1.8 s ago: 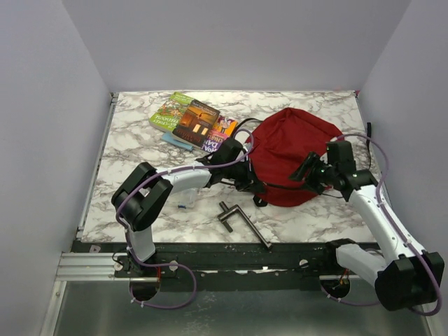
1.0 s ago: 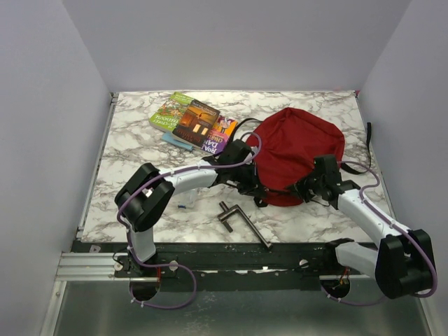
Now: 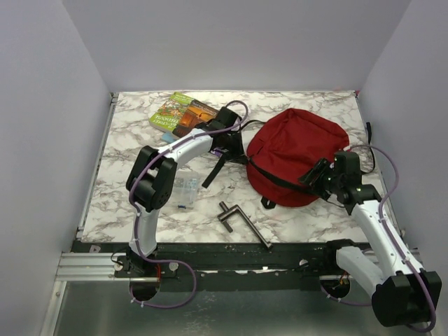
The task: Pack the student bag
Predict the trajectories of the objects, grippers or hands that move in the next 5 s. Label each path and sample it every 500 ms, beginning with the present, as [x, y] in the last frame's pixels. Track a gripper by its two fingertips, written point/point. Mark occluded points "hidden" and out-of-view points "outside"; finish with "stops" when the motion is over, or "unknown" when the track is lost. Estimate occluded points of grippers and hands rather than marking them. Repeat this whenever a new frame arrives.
robot's left gripper: [247, 163]/[247, 163] [247, 168]/[247, 168] [249, 167]/[249, 167] [250, 168]/[250, 168] [250, 169]/[250, 169] [253, 162]/[253, 162] [254, 164]/[254, 164] [251, 175]/[251, 175] [251, 181]/[251, 181] [248, 189]/[254, 187] [226, 184]/[236, 181]
robot's right gripper: [299, 179]/[309, 187] [259, 175]/[274, 174] [259, 169]/[268, 167] [254, 177]/[269, 174] [266, 171]/[266, 171] [267, 174]/[267, 174] [275, 171]/[275, 171] [275, 170]/[275, 170] [273, 174]/[273, 174] [260, 174]/[276, 173] [244, 170]/[254, 172]

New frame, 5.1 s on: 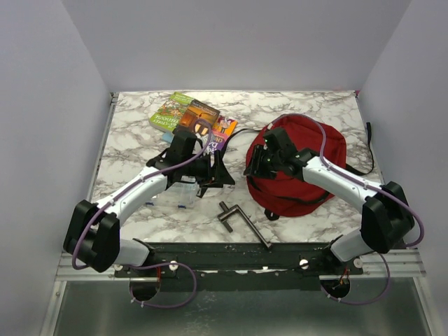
red backpack: [296, 165] [296, 165] [296, 165] [296, 165] [296, 165] [297, 165] [297, 162] [297, 158] stops
robot's left gripper: [224, 185]/[235, 182] [234, 189]/[240, 186] [241, 194]/[247, 190] [250, 197]/[255, 191] [256, 193]/[256, 193] [257, 192]/[257, 192] [258, 171]/[258, 171] [253, 166]/[253, 166] [244, 179]/[252, 176] [245, 187]/[254, 182] [259, 182]/[261, 181]
robot's right gripper: [245, 173]/[254, 175] [246, 177]/[249, 178] [247, 179]/[247, 179] [248, 174]/[248, 174] [247, 171]/[247, 171] [261, 148]/[261, 148] [267, 150]/[283, 157] [267, 175]/[277, 177] [272, 174]/[272, 174] [269, 177]/[280, 178] [272, 181]/[285, 183]

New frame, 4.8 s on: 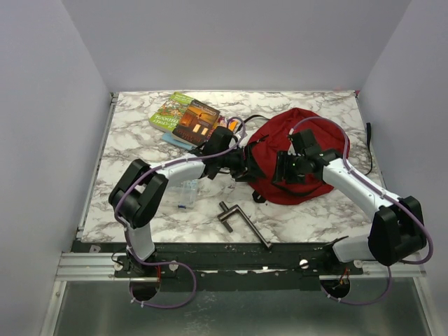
robot's left gripper: [258, 179]/[264, 176] [256, 188]/[256, 188] [254, 189]/[266, 181] [253, 191]/[253, 191] [248, 190]/[255, 186] [243, 187]/[252, 182] [235, 179]/[245, 173] [243, 162]/[252, 156] [197, 144]/[208, 131] [179, 140]/[185, 125] [179, 139]/[182, 124]
robot's right gripper: [272, 181]/[285, 182] [269, 187]/[284, 188] [275, 190]/[275, 190] [270, 183]/[276, 183] [249, 164]/[263, 165] [241, 159]/[256, 159] [256, 154]/[256, 154] [277, 147]/[277, 147] [279, 145]/[279, 145] [279, 141]/[279, 141] [279, 141]/[279, 141]

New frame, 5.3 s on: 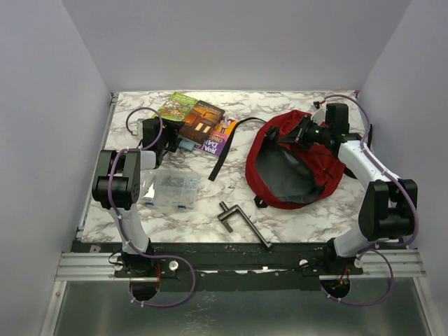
red backpack: [295, 160] [295, 160] [295, 160] [295, 160] [295, 160] [295, 160] [295, 160] [295, 160] [294, 159] [291, 156] [283, 150]
dark brown and orange book: [201, 123] [201, 123] [201, 123] [201, 122] [202, 121] [202, 121] [201, 120] [202, 120] [208, 119] [229, 123] [250, 137]
robot's left gripper: [180, 137]/[183, 122] [187, 146]/[191, 131] [203, 150]/[206, 138] [202, 145]/[204, 137] [201, 145]/[204, 136] [200, 144]/[202, 135] [202, 143]/[204, 135] [203, 132]/[203, 132] [206, 140]/[206, 139] [217, 155]/[218, 154] [235, 176]/[236, 176]
robot's right gripper: [279, 140]/[279, 140] [279, 140]/[279, 140] [280, 140]/[280, 140] [280, 139]/[280, 139] [280, 139]/[280, 139] [280, 139]/[280, 139] [280, 139]/[280, 139] [280, 139]/[280, 139] [280, 136]/[280, 136] [285, 118]/[285, 118] [287, 105]/[287, 105]

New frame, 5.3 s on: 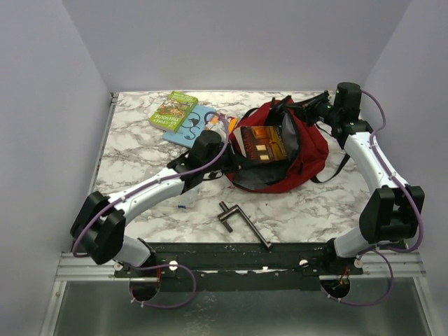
red backpack: [279, 146] [283, 152] [290, 155] [291, 159] stops
dark brown and orange book: [261, 144] [279, 146] hidden hidden [286, 157] stops
light blue book: [189, 126] [189, 126] [189, 126] [189, 126] [189, 126] [189, 126] [189, 126] [194, 128] [204, 131] [213, 131] [220, 129]
purple and orange Roald Dahl book: [217, 132] [217, 132] [217, 132] [217, 132] [217, 132] [217, 132] [217, 132] [219, 137] [222, 147] [221, 153] [220, 156]
robot's left gripper: [251, 164]/[251, 163] [277, 162]/[277, 162] [294, 163]/[299, 160] [283, 168]/[297, 161] [208, 144]/[221, 136] [171, 146]/[176, 129] [184, 146]/[186, 132] [189, 142]/[190, 138] [197, 139]/[197, 139] [207, 150]/[207, 149] [205, 143]/[205, 143]
robot's right gripper: [286, 106]/[286, 106] [286, 111]/[286, 111] [290, 113]/[290, 113] [297, 123]/[297, 123] [296, 129]/[296, 129] [292, 132]/[292, 132] [292, 131]/[292, 131] [292, 131]/[292, 131] [292, 130]/[292, 130] [293, 130]/[293, 130] [292, 127]/[292, 127]

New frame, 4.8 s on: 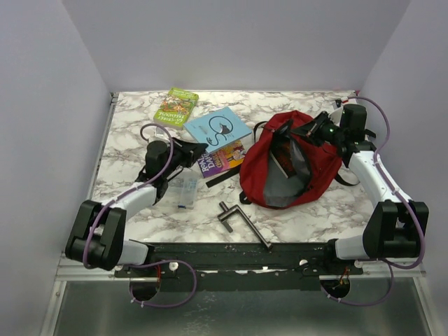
red backpack: [290, 160] [292, 158] [292, 154] [294, 152] [297, 153] [299, 154] [297, 156] [296, 158] [294, 161] stops
light blue book: [217, 130] [231, 139] [254, 152] [270, 156] [282, 150] [290, 146] hidden hidden hidden hidden hidden
robot's left gripper: [206, 145]/[207, 144] [213, 156]/[213, 155] [239, 182]/[239, 181] [261, 161]/[262, 161] [289, 159]/[289, 159] [299, 157]/[301, 155] [286, 169]/[299, 160] [237, 148]/[249, 143] [165, 126]/[171, 112] [142, 112]/[146, 95] [149, 114]/[151, 97]
robot's right gripper: [292, 131]/[292, 131] [293, 115]/[293, 115] [294, 110]/[294, 110] [294, 112]/[294, 112] [293, 113]/[293, 113] [294, 116]/[294, 116] [295, 122]/[295, 122] [289, 134]/[294, 139] [267, 130]/[277, 134] [259, 133]/[269, 137] [259, 133]/[269, 138]

